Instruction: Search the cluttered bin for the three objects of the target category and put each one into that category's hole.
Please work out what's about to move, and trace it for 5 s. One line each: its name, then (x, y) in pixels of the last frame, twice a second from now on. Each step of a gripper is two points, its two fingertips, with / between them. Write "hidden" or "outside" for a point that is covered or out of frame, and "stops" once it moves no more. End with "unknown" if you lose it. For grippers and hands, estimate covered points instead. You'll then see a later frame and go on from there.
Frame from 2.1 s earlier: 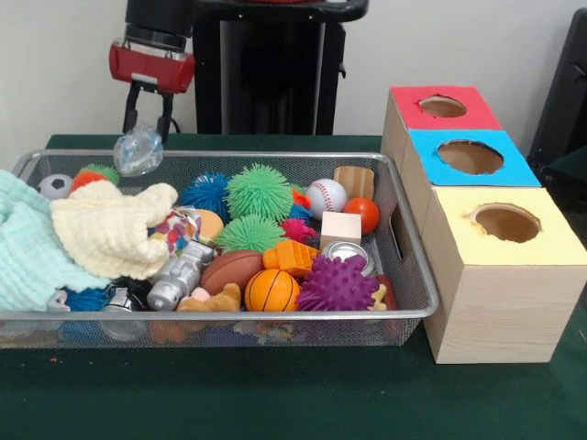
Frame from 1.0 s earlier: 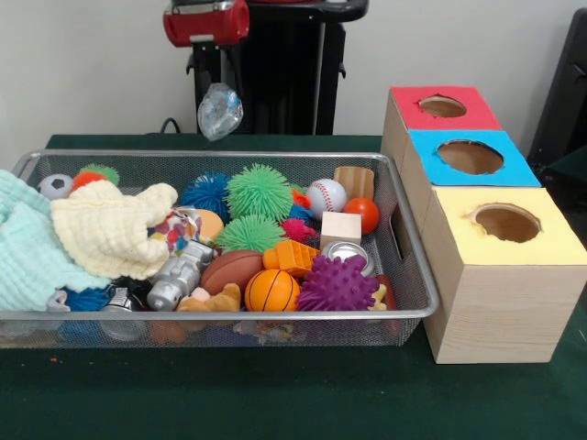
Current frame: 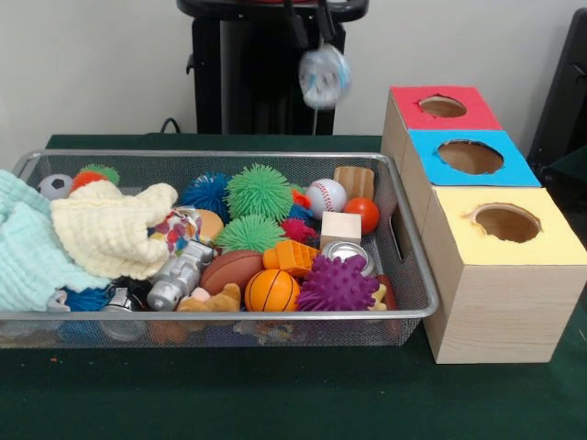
crushed clear plastic bottle: (325, 77) (371, 169) (380, 188) stops
gripper: (323, 38)/(308, 43) (380, 38)/(380, 38) (407, 49)/(407, 49) (362, 75)/(353, 76) (340, 90)/(307, 93) (335, 125)/(302, 130) (345, 146)/(312, 151) (338, 154)/(307, 159) (349, 158)/(319, 165) (372, 154)/(341, 163) (384, 156)/(354, 166)

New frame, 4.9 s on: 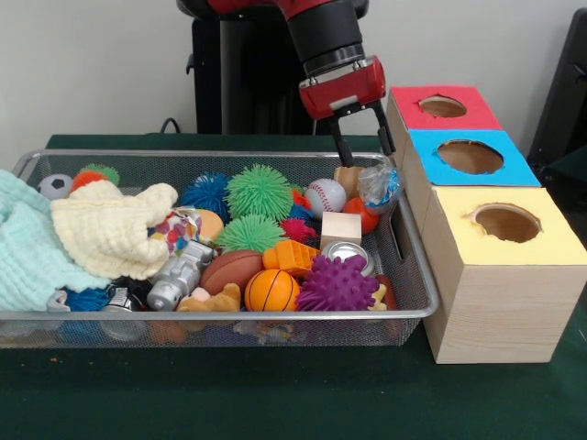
gripper: (385, 157)/(355, 166) (395, 159)/(367, 169) (395, 163)/(368, 174) (396, 164)/(368, 175) (392, 164)/(364, 174) (382, 162)/(354, 170) (364, 166)/(335, 173) (357, 166)/(327, 174) (377, 164)/(347, 173) (384, 168)/(352, 178) (389, 190)/(358, 199)

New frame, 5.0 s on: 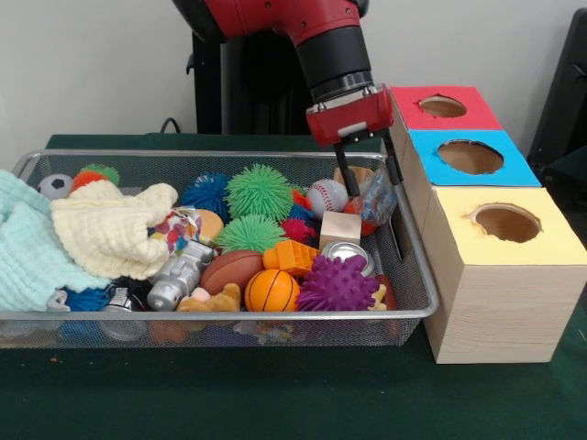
crushed clear plastic bottle: (375, 197) (374, 198) (373, 199) (373, 199) (372, 197) (371, 196) (367, 193) (363, 181) (357, 151) (343, 109) (331, 72)
gripper: (389, 184)/(358, 193) (384, 199)/(353, 207) (381, 205)/(350, 213) (380, 205)/(350, 213) (380, 205)/(350, 213) (383, 208)/(353, 215) (370, 211)/(366, 213) (369, 211)/(365, 212) (366, 174)/(361, 175) (348, 129)/(343, 130) (332, 85)/(326, 85)

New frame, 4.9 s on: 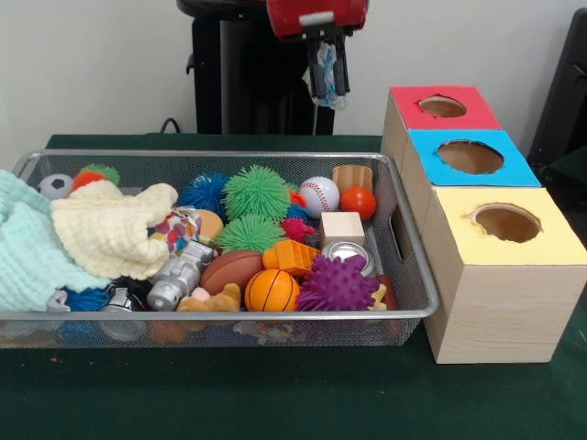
crushed clear plastic bottle: (327, 77) (372, 34) (446, 16) (511, 35) (491, 73) (465, 102) (464, 116) (464, 125) (470, 148) hidden hidden
gripper: (330, 95)/(325, 95) (370, 43)/(364, 45) (459, 22)/(452, 24) (529, 48)/(522, 50) (496, 95)/(490, 97) (472, 120)/(466, 122) (470, 134)/(464, 136) (470, 143)/(465, 145) (476, 145)/(458, 150) (485, 142)/(448, 153) (483, 139)/(447, 150)

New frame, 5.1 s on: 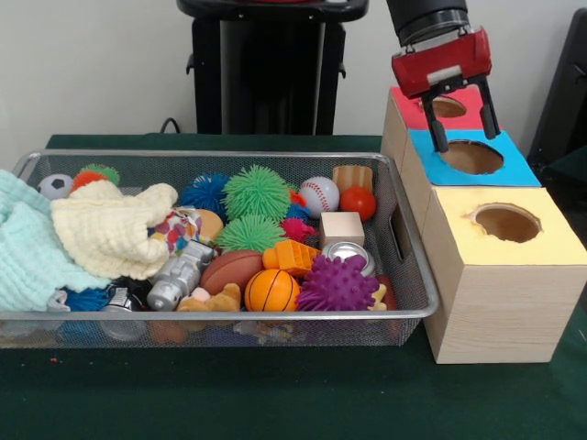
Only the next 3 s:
gripper: (482, 137)/(445, 148) (434, 127)/(397, 133) (361, 126)/(327, 126) (321, 118)/(289, 116) (302, 124)/(272, 119) (299, 124)/(269, 120) (297, 124)/(267, 119)

